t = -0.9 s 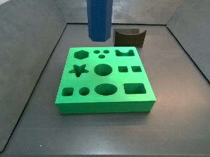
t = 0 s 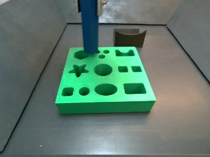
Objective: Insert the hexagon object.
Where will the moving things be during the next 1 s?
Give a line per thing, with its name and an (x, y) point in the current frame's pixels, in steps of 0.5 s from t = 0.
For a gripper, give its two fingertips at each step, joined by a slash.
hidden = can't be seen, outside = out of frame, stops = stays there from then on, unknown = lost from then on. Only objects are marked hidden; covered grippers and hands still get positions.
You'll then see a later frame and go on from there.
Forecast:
blue hexagonal peg: (90, 22) (77, 31) (82, 40)
green shape board: (105, 80) (105, 80) (109, 82)
robot gripper: (79, 12)/(100, 16) (65, 18)/(85, 23) (71, 27)/(89, 32)

